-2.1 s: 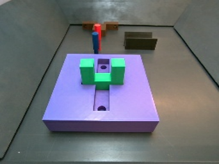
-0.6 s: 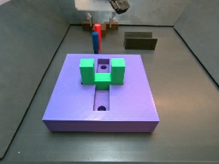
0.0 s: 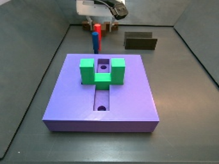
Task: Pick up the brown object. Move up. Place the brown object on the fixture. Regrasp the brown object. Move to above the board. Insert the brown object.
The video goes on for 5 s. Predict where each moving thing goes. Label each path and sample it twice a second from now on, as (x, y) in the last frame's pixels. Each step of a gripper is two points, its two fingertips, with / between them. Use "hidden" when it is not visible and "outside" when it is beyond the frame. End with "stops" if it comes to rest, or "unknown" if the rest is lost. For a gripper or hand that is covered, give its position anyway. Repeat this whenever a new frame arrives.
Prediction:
brown T-shaped block: (100, 28) (100, 28) (100, 28) (100, 28) (100, 28) (99, 26) (99, 26) (99, 25) (99, 16) (105, 14) (114, 15)
gripper: (109, 30)/(92, 29) (109, 32)/(92, 31) (107, 34)/(90, 33) (107, 34)/(90, 33) (104, 34)/(93, 33) (102, 33)/(94, 32) (102, 32)/(94, 31) (102, 32)/(94, 32) (101, 22)/(93, 21) (109, 19)/(100, 19) (117, 20)/(109, 20)

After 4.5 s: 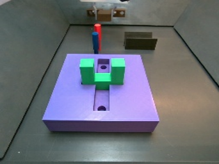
brown T-shaped block: (105, 14) (114, 15) (122, 15) (130, 15) (135, 15) (141, 18) (146, 25) (145, 29) (143, 33) (142, 35) (142, 35)
gripper: (109, 19)/(100, 19) (117, 20)/(109, 20) (126, 18)/(118, 19) (134, 12)/(125, 13) (141, 13)/(131, 14) (148, 15)/(137, 16) (153, 23)/(143, 24) (152, 30)/(142, 30) (157, 30)/(135, 31) (158, 15)/(133, 17) (159, 17)/(134, 17)

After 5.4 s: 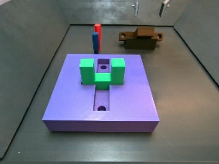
brown T-shaped block: (142, 35) (142, 35) (142, 35) (142, 35) (142, 35) (142, 35) (142, 35) (142, 35) (143, 34) (142, 33) (144, 26)
gripper: (160, 15)/(136, 15) (164, 11)/(140, 10) (167, 9)/(143, 8) (166, 11)/(142, 11) (160, 21)/(138, 20) (155, 26)/(134, 25) (154, 33)/(133, 31) (154, 35)/(133, 34) (149, 34)/(140, 34) stops

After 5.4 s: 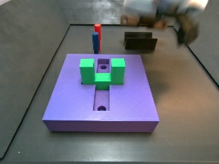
brown T-shaped block: (145, 20) hidden hidden hidden hidden (113, 1) (114, 7) (116, 17) (119, 23) (124, 19) (122, 22)
gripper: (153, 19)/(143, 18) outside outside outside outside outside outside outside (124, 11)/(108, 7) outside outside

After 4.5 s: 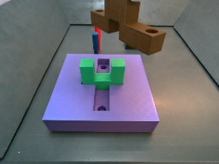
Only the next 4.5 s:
brown T-shaped block: (124, 19) (122, 22) (119, 29) (113, 43) (106, 55) (101, 64) (104, 73) (103, 79) (101, 83) (102, 86)
gripper: outside outside (120, 11)/(119, 4) (115, 27)/(116, 19) (103, 38)/(105, 29) (101, 48)/(102, 40) (104, 58)/(104, 49) (103, 63)/(104, 54) (100, 70)/(101, 61) (101, 71)/(102, 62)

